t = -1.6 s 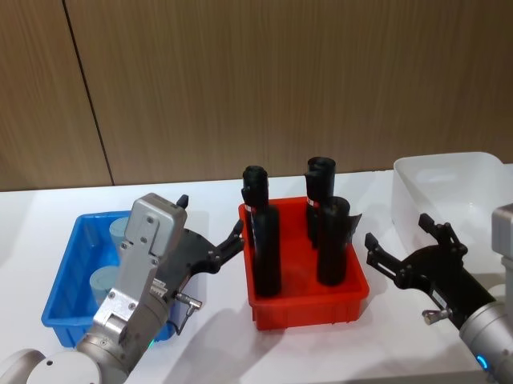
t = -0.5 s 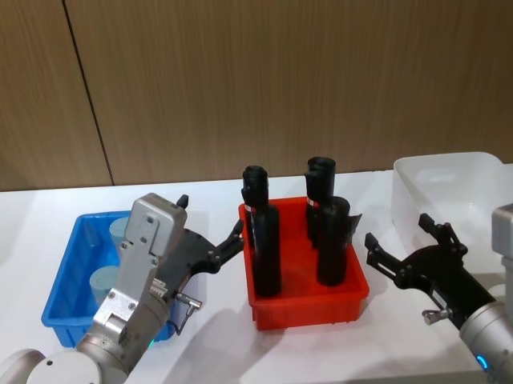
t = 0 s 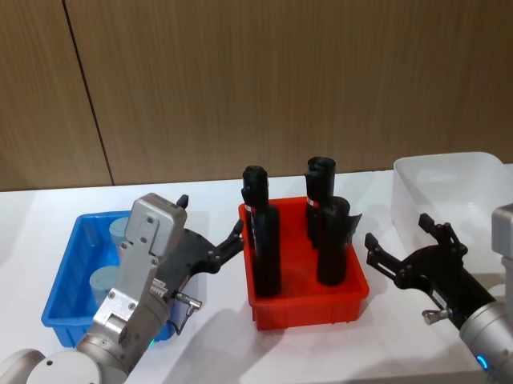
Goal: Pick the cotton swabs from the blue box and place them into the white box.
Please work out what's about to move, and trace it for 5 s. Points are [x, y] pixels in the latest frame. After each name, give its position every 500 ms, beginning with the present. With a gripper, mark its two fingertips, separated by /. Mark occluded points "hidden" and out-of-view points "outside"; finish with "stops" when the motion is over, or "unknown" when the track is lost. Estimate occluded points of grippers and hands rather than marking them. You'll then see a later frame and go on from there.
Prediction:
cotton swab jar with blue lid: [108, 290] hidden hidden [108, 290] [108, 290] [108, 290] [108, 290] [109, 289] [110, 289] [116, 265] [139, 232]
robot's left gripper: [185, 204]/[237, 228] [177, 203]/[229, 224] [148, 207]/[200, 221] [121, 221]/[173, 229] [92, 248]/[144, 250] [74, 269]/[125, 268] [76, 279]/[126, 278] [82, 283]/[130, 283] [95, 282]/[127, 282] [99, 258]/[131, 261] [121, 215]/[154, 222]

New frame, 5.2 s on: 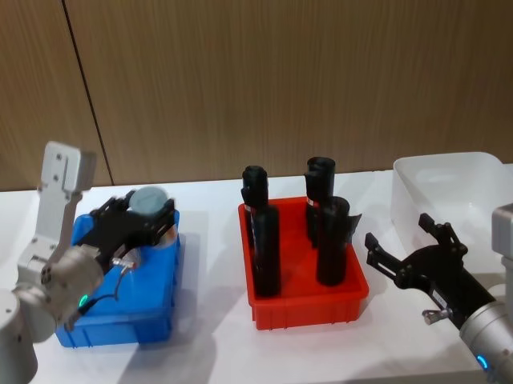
cotton swab jar with blue lid: [153, 217] [201, 189] [238, 177] [276, 166] [288, 162] [294, 160] stops
robot's left gripper: [139, 198]/[171, 207] [188, 168]/[220, 180] [238, 150]/[268, 164] [269, 141]/[298, 156] [279, 137]/[308, 153] [282, 137]/[311, 152] stops
robot's right gripper: [368, 236]/[420, 218] [368, 236]/[420, 218] [368, 236]/[420, 218] [368, 236]/[420, 218] [364, 236]/[415, 216] [350, 227]/[398, 205] [339, 220]/[384, 200] [323, 209]/[367, 190] [310, 202]/[353, 183] [298, 199]/[340, 178] [287, 193]/[329, 172]

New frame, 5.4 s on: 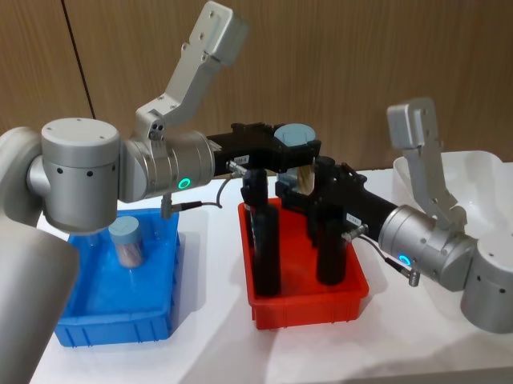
cotton swab jar with blue lid: [295, 160] [295, 159] [297, 161] [303, 169] [309, 175] [339, 172] [388, 164] [437, 166] [467, 179] [484, 215] [496, 256]
robot's right gripper: [277, 185]/[319, 164] [274, 176]/[303, 161] [274, 169]/[302, 156] [273, 166]/[301, 152] [283, 165]/[311, 152] [311, 162]/[339, 151] [365, 150]/[394, 143] [417, 151]/[448, 146] [447, 168]/[478, 164] [456, 179]/[489, 176] [453, 184]/[499, 180]

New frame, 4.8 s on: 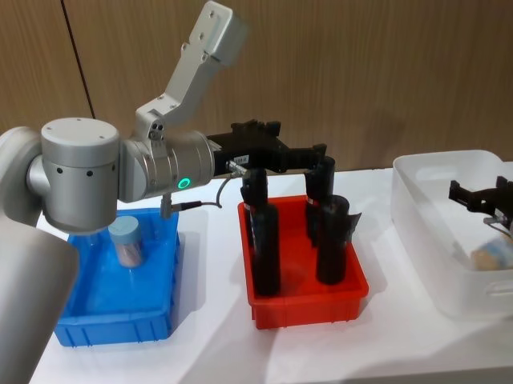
robot's left gripper: [276, 133]/[319, 155] [276, 133]/[319, 155] [276, 133]/[319, 155] [276, 133]/[319, 156] [253, 149]/[297, 174] [226, 169]/[272, 195] [200, 190]/[250, 215] [185, 204]/[237, 228] stops
robot's right gripper: [453, 183]/[497, 179] [454, 183]/[500, 179] [454, 180]/[501, 176] [454, 179]/[501, 175] [440, 188]/[487, 181] [417, 203]/[465, 192] [392, 220]/[441, 205] [370, 235]/[422, 216] [368, 236]/[420, 218] [370, 235]/[421, 217] [376, 228]/[423, 210]

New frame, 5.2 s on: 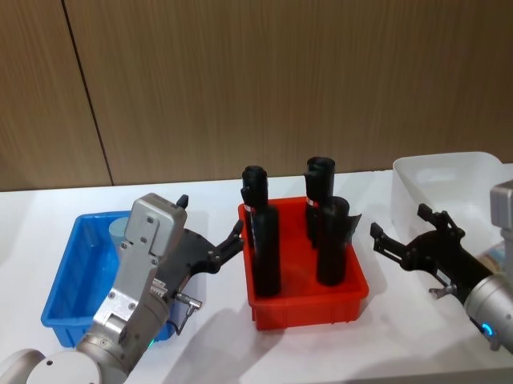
black garbage bag roll: [333, 241] [333, 241] [334, 241] [334, 239] [334, 238] [334, 232] [349, 206] [385, 166] [422, 126] [469, 143] [488, 168]
robot's right gripper: [373, 226]/[419, 208] [351, 230]/[390, 209] [327, 228]/[361, 207] [319, 218]/[353, 198] [313, 214]/[343, 198] [315, 209]/[333, 199] [322, 177]/[340, 168] [354, 121]/[375, 111] [408, 96]/[433, 86] [460, 112]/[486, 105] [476, 136]/[501, 132]

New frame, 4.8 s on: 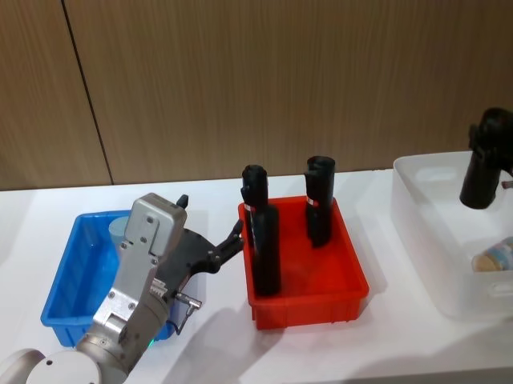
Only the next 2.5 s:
black garbage bag roll: [488, 158] [487, 182] [482, 197] [481, 214] stops
robot's right gripper: [474, 127]/[499, 122] [474, 149]/[498, 146] [468, 165]/[492, 162] [458, 174]/[500, 169] [462, 158]/[507, 152] [467, 139]/outside

